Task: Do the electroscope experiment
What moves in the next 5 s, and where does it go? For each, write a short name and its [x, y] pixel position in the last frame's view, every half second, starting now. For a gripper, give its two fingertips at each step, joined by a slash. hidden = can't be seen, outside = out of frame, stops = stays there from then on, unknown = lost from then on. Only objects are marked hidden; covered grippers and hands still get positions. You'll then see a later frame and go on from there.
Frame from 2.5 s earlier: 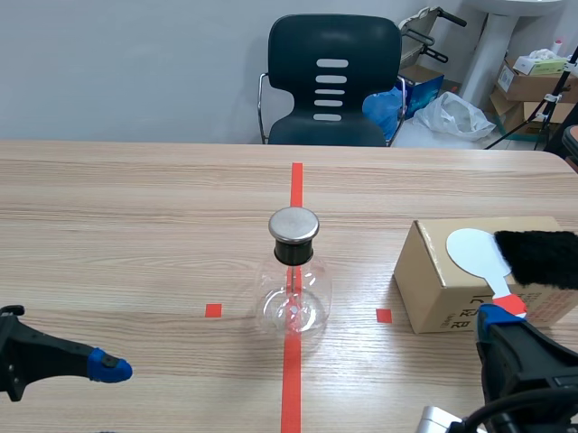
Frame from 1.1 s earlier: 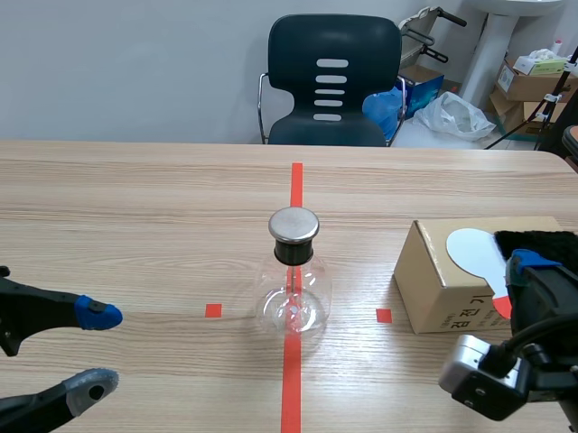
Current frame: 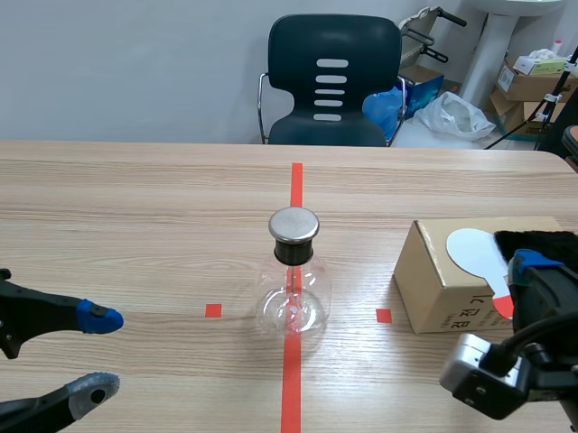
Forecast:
robot's right gripper: [525, 255]/[525, 255] [492, 265]/[492, 265] [448, 328]/[480, 282] [451, 373]/[493, 308] [472, 340]/[519, 277] [491, 323]/[542, 259] [488, 330]/[535, 265] [496, 324]/[534, 273] [511, 306]/[530, 281] [510, 297]/[513, 292] [509, 295]/[510, 294]

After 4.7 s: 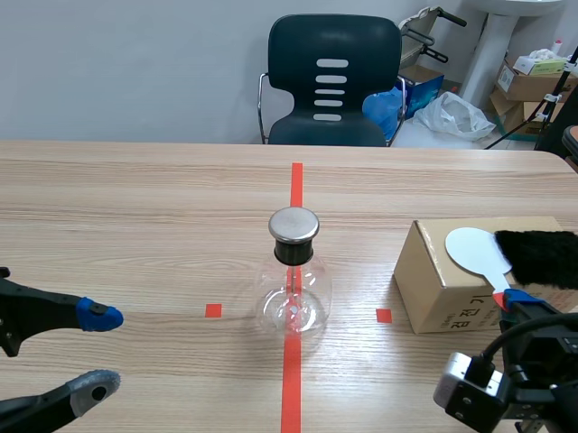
white paddle with red-taped handle: [483, 262] [483, 262] [483, 262] [483, 262] [483, 262] [483, 262] [483, 262] [462, 248] [426, 223] [390, 198] [379, 189]
robot's left gripper: [117, 323]/[114, 370] [117, 323]/[114, 370] [117, 323]/[114, 370] [117, 323]/[114, 370] [117, 323]/[114, 370] [117, 323]/[114, 370] [141, 323]/[146, 361] [177, 288]/[179, 291] [202, 315]/[202, 315] [213, 311]/[213, 311] [220, 311]/[220, 311]
robot's right gripper: [510, 295]/[511, 293] [509, 295]/[510, 294] [509, 295]/[510, 294] [509, 295]/[510, 294] [510, 295]/[510, 294] [510, 295]/[510, 293] [510, 295]/[510, 293] [515, 284]/[515, 283] [467, 206]/[468, 205] [402, 210]/[403, 209] [399, 216]/[400, 214]

